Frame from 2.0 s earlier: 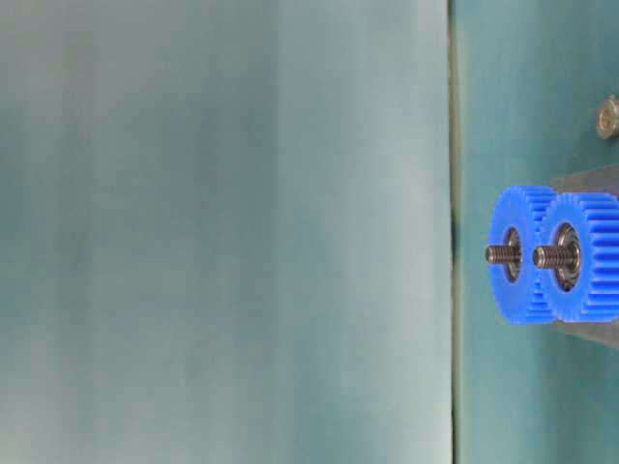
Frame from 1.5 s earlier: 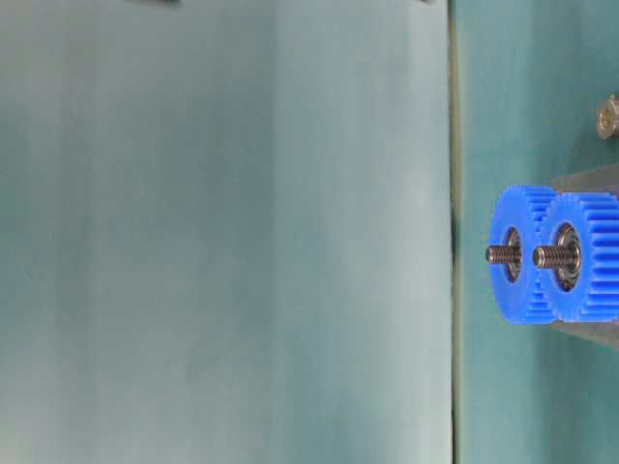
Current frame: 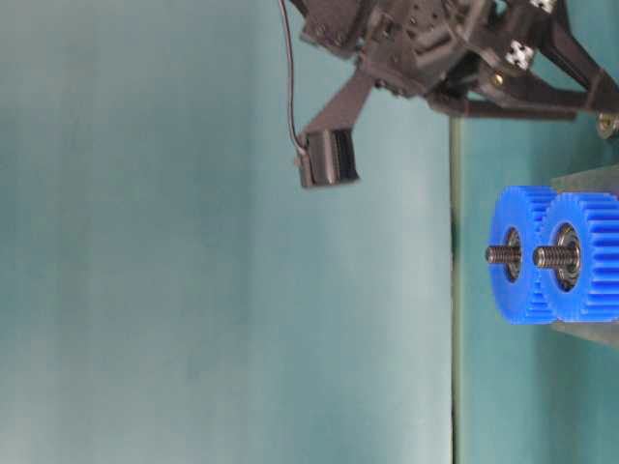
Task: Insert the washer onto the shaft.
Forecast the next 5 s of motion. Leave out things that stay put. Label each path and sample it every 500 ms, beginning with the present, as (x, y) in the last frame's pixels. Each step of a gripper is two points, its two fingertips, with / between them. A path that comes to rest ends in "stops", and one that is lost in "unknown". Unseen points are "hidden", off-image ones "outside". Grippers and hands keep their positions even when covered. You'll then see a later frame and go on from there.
metal washer: (609, 118) (609, 118) (609, 118) (609, 118) (554, 134) (481, 195) (469, 239) (488, 254) (492, 256) (494, 257) (497, 257)
black robot gripper: (617, 106)/(574, 116) (617, 127)/(590, 128) (617, 122)/(597, 124) (617, 109)/(613, 111) (565, 124)/(557, 126) (492, 184)/(484, 186) (481, 230)/(473, 231) (500, 246)/(492, 246) (502, 251)/(495, 251) (503, 252)/(496, 252) (494, 252)/(485, 252)

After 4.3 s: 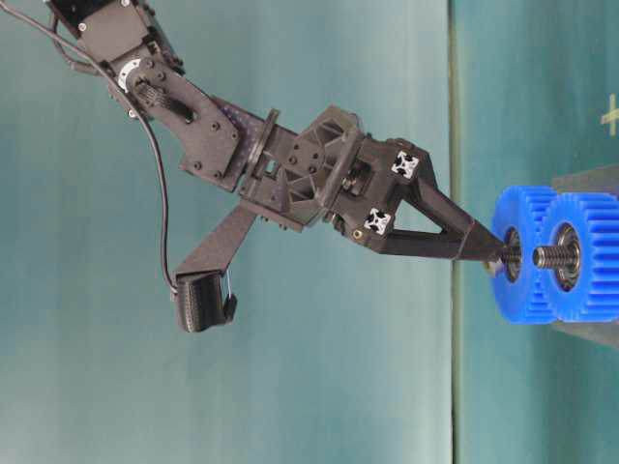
metal washer: (494, 257) (494, 257) (506, 255) stops
metal washer: hidden hidden hidden hidden hidden hidden hidden (550, 119) (531, 185) (514, 258) (528, 261)
black robot gripper: (503, 252)/(496, 252) (503, 252)/(495, 252) (470, 252)/(457, 252) (477, 129)/(451, 135) (572, 87)/(563, 93) (617, 84)/(617, 91) (617, 91)/(617, 96) (588, 103)/(582, 106) (547, 176)/(538, 177) (530, 251)/(521, 251) (544, 255)/(536, 255)

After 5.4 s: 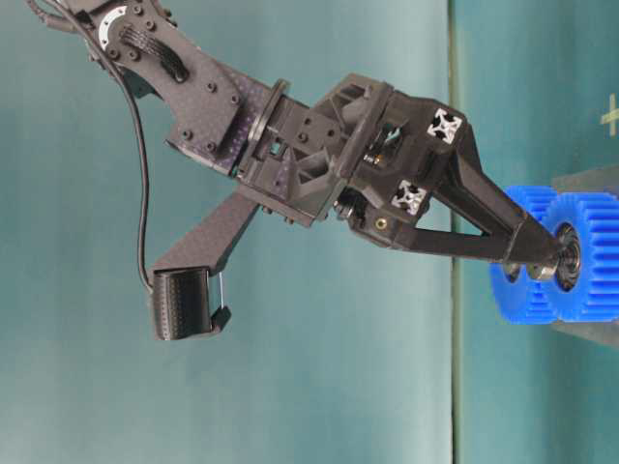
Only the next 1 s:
metal washer: (542, 260) (553, 259) (565, 257)
black robot gripper: (558, 255)/(549, 255) (561, 254)/(542, 253) (564, 252)/(534, 251)

